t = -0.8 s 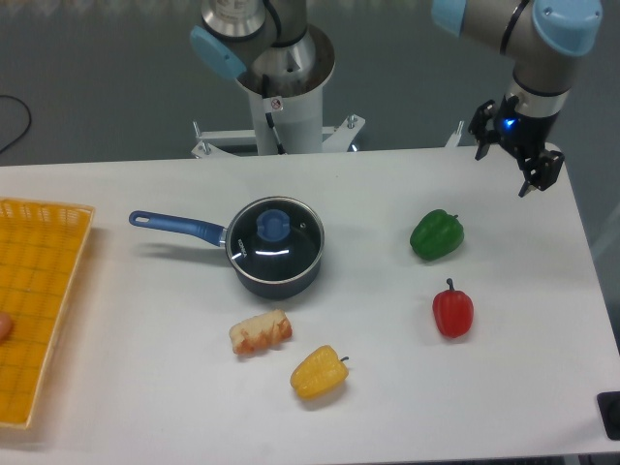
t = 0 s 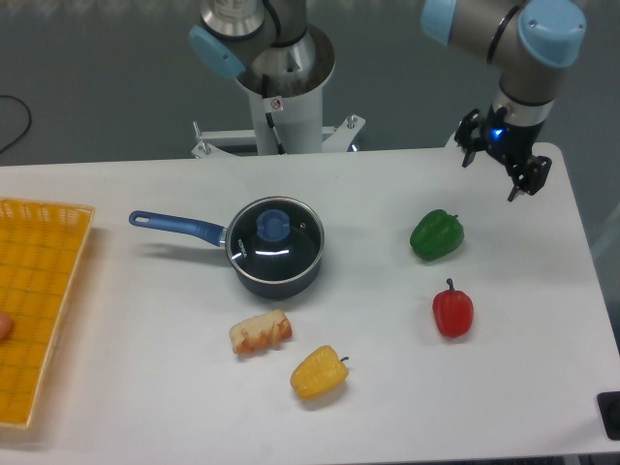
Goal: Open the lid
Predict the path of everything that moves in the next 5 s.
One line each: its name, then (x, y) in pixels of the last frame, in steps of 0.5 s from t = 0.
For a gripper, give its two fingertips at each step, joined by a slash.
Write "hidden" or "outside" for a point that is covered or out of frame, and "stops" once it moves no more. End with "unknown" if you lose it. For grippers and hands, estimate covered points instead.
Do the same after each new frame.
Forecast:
gripper: (513, 195)/(470, 164) (478, 202)/(435, 172) (406, 221)/(356, 201) (367, 190)/(314, 184) (330, 195)/(276, 196) (303, 215)/(251, 212) (297, 222)/(246, 218) (295, 225)/(244, 220) (297, 229)/(247, 225) (292, 229)/(246, 225) (286, 230)/(247, 226)

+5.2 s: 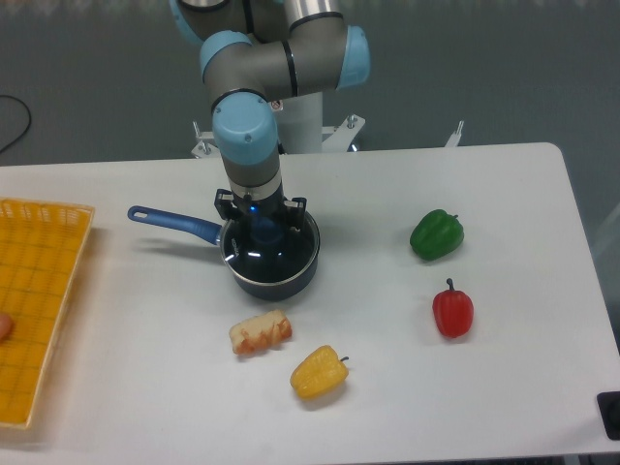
glass lid with blue knob: (269, 240) (269, 240) (270, 240) (270, 240) (270, 240) (271, 241) (274, 242) (282, 244) (305, 248) (325, 251) (333, 255)
gripper: (287, 231)/(247, 226) (288, 231)/(249, 227) (291, 232)/(250, 228) (291, 233)/(250, 229) (289, 232)/(252, 229) (287, 233)/(255, 230) (289, 234)/(257, 231) (297, 234)/(265, 230) (319, 239)/(286, 233) (343, 243)/(311, 235) (349, 248)/(317, 240)

